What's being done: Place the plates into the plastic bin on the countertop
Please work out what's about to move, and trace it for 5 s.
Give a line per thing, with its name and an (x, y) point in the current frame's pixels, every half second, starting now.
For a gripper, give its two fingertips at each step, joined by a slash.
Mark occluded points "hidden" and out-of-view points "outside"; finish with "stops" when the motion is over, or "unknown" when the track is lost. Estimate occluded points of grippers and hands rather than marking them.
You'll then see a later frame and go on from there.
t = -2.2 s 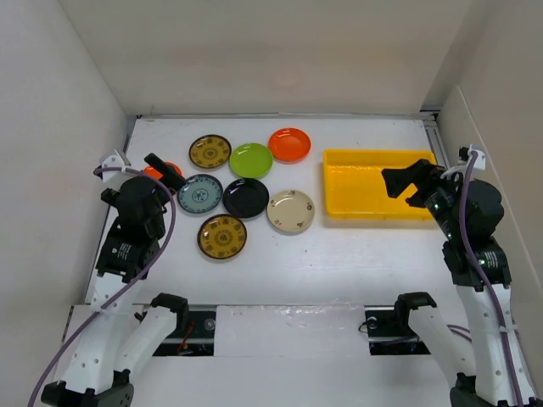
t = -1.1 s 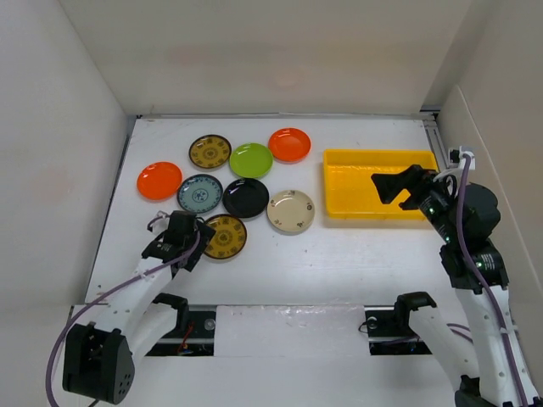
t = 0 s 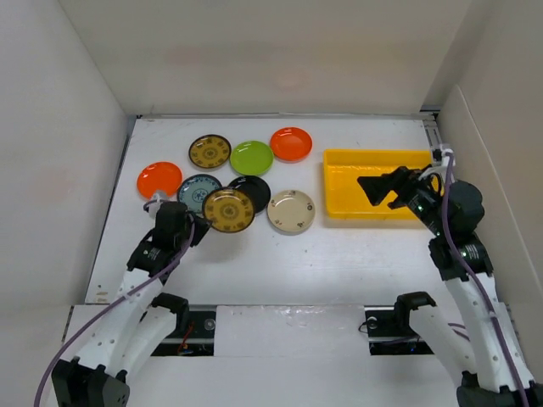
yellow patterned plate: (228, 209) (255, 191) (289, 176) (336, 156) (353, 169) (353, 177) stops
cream plate: (291, 211) (291, 211) (291, 211) (291, 211) (291, 211) (291, 211) (291, 211) (291, 211) (294, 213) (300, 206) (307, 184)
robot's left gripper: (209, 222)/(210, 221) (240, 191)/(241, 191) (246, 185)/(247, 185) (214, 188)/(240, 177) (183, 188)/(213, 175) (180, 190)/(209, 177) (262, 226)/(290, 219) (266, 229)/(284, 218) (275, 222)/(278, 220) (286, 219)/(287, 218) (280, 183)/(281, 183)
robot's right gripper: (358, 176)/(380, 174) (293, 200)/(307, 195) (282, 193)/(287, 190) (330, 164)/(331, 164) (360, 178)/(361, 179) (354, 173)/(374, 185) (349, 164)/(374, 170) (351, 166)/(375, 168) (352, 167)/(375, 170) (346, 173)/(367, 172) (332, 186)/(349, 179)

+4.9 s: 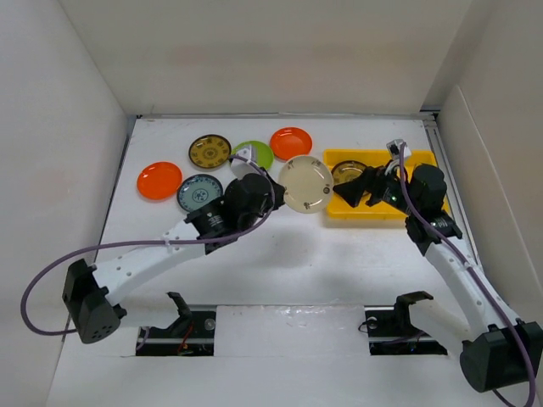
cream plate: (306, 184) (311, 182) (338, 165) (350, 175) (354, 179) stops
black plate: hidden (247, 196) (247, 196) (247, 196) (247, 196) (247, 196) (247, 196) (264, 198) (285, 191) (311, 187) (352, 166)
robot's left gripper: (281, 188)/(283, 188) (284, 183)/(285, 182) (259, 194)/(286, 184) (239, 206)/(267, 195) (234, 218)/(262, 205) (228, 225)/(251, 208) (235, 213)/(246, 201) (247, 209)/(248, 208) (261, 193)/(262, 192) (264, 196)/(272, 193) (240, 201)/(267, 191)
robot's right gripper: (334, 186)/(352, 180) (327, 188)/(330, 186) (353, 172)/(354, 172) (368, 183)/(368, 183) (364, 158)/(382, 170) (345, 162)/(365, 168) (340, 166)/(359, 169) (336, 170)/(354, 171) (313, 184)/(327, 182) (308, 186)/(308, 186) (372, 167)/(373, 167)

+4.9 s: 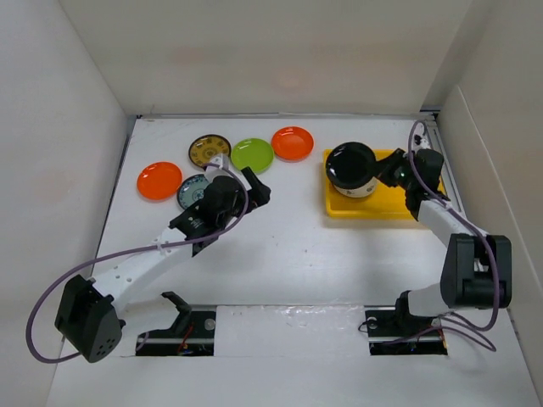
black plate: (351, 165) (354, 175) (354, 178) (354, 178) (354, 178) (354, 178) (354, 178) hidden (354, 178) stops
blue patterned plate: (200, 193) (200, 193) (200, 193) (200, 193) (202, 193) (231, 196) (259, 192) (270, 195) (340, 164) (353, 172) (354, 177)
robot's left gripper: (242, 200)/(268, 189) (228, 204)/(256, 193) (212, 219)/(235, 200) (189, 230)/(202, 204) (196, 214)/(198, 209) (212, 207)/(212, 206) (238, 197)/(239, 196) (245, 204)/(251, 201) (224, 213)/(246, 199) (215, 214)/(239, 199) (190, 207)/(204, 182)
robot's right gripper: (366, 166)/(367, 166) (367, 167)/(381, 180) (354, 158)/(373, 168) (306, 182)/(324, 183) (302, 184)/(319, 181) (307, 181)/(323, 177) (295, 188)/(309, 184) (287, 191)/(287, 191) (361, 167)/(361, 167) (365, 169)/(377, 182) (356, 156)/(375, 167)

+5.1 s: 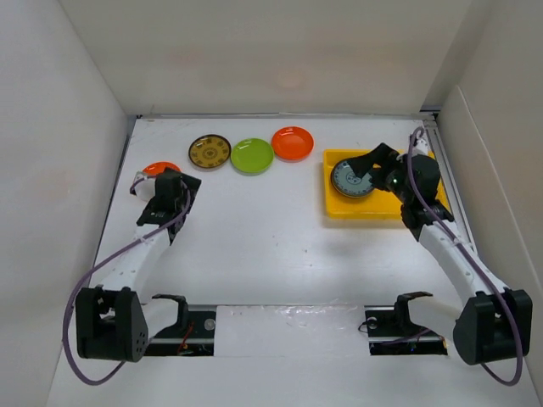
orange plate: (160, 181) (160, 181) (161, 179) (166, 175) (200, 184) (245, 185) (284, 185) (324, 181) (360, 177) (358, 175) (355, 175)
robot's left gripper: (183, 207)/(195, 181) (161, 213)/(165, 186) (155, 201)/(157, 184) (157, 190)/(157, 189) (176, 188)/(177, 187) (235, 195)/(235, 194) (239, 191)/(240, 190) (215, 191)/(236, 179) (212, 193)/(233, 179) (208, 198)/(227, 180) (201, 188)/(213, 166)
robot's right gripper: (350, 159)/(369, 169) (326, 179)/(343, 180) (326, 182)/(342, 181) (332, 181)/(346, 178) (318, 183)/(331, 180) (281, 174)/(292, 170) (278, 178)/(280, 177) (350, 164)/(350, 164) (373, 174)/(378, 179) (367, 157)/(385, 171) (349, 167)/(369, 174)

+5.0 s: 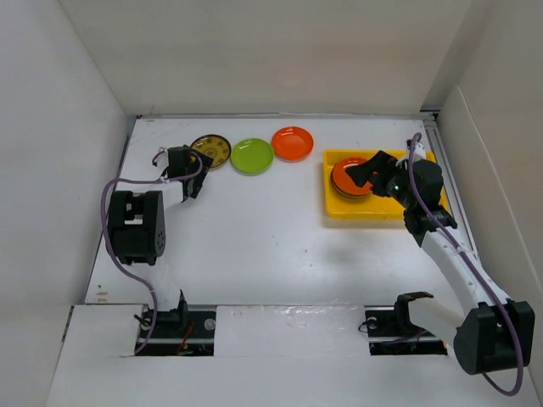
yellow patterned plate: (210, 151) (213, 147) (210, 157) (243, 155) (279, 168) (344, 163) (359, 172) stops
green plate: (252, 156) (255, 157) (255, 158) (255, 158) (255, 158) (255, 158) (255, 158) (256, 158) (257, 159) (264, 174) (292, 185)
robot's left gripper: (201, 184)/(212, 161) (204, 165)/(204, 164) (195, 167)/(196, 167) (229, 169)/(230, 168) (249, 173)/(250, 173) (230, 180)/(252, 166) (234, 191)/(256, 177) (231, 182)/(251, 166) (241, 166)/(242, 165) (253, 172)/(254, 172) (268, 185)/(268, 185)
robot's right gripper: (347, 169)/(366, 175) (344, 178)/(362, 183) (331, 184)/(347, 185) (296, 167)/(309, 161) (290, 162)/(291, 162) (363, 165)/(363, 166) (365, 165)/(382, 180) (369, 156)/(389, 170) (364, 165)/(384, 175) (317, 184)/(333, 183) (301, 183)/(315, 183)

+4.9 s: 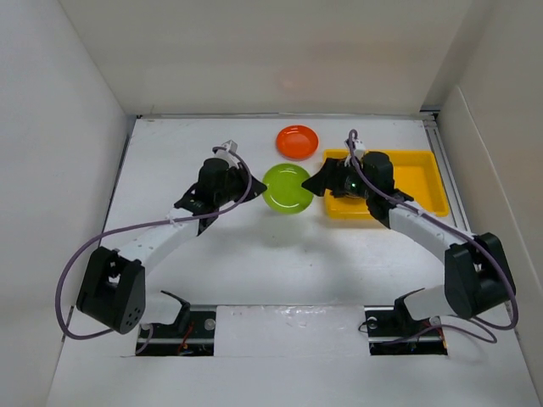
green plate: (288, 188) (307, 176) (355, 173) stops
orange plate: (297, 142) (297, 142) (297, 142) (297, 142) (297, 142) (298, 146) (286, 172) (286, 187) (342, 169) (363, 172) (357, 174)
robot's left gripper: (264, 186)/(265, 186) (254, 187)/(276, 180) (258, 196)/(281, 186) (266, 159)/(287, 146) (277, 148)/(284, 143) (278, 154)/(278, 153) (263, 172)/(263, 172) (266, 187)/(267, 187) (238, 194)/(262, 182) (234, 200)/(259, 190) (227, 202)/(253, 191)
robot's right gripper: (302, 184)/(319, 183) (326, 173)/(327, 173) (366, 166)/(379, 178) (372, 154)/(390, 170) (367, 160)/(385, 173) (360, 170)/(377, 180) (327, 174)/(343, 180) (299, 186)/(303, 187) (349, 170)/(350, 171) (372, 165)/(379, 176) (381, 156)/(397, 175)

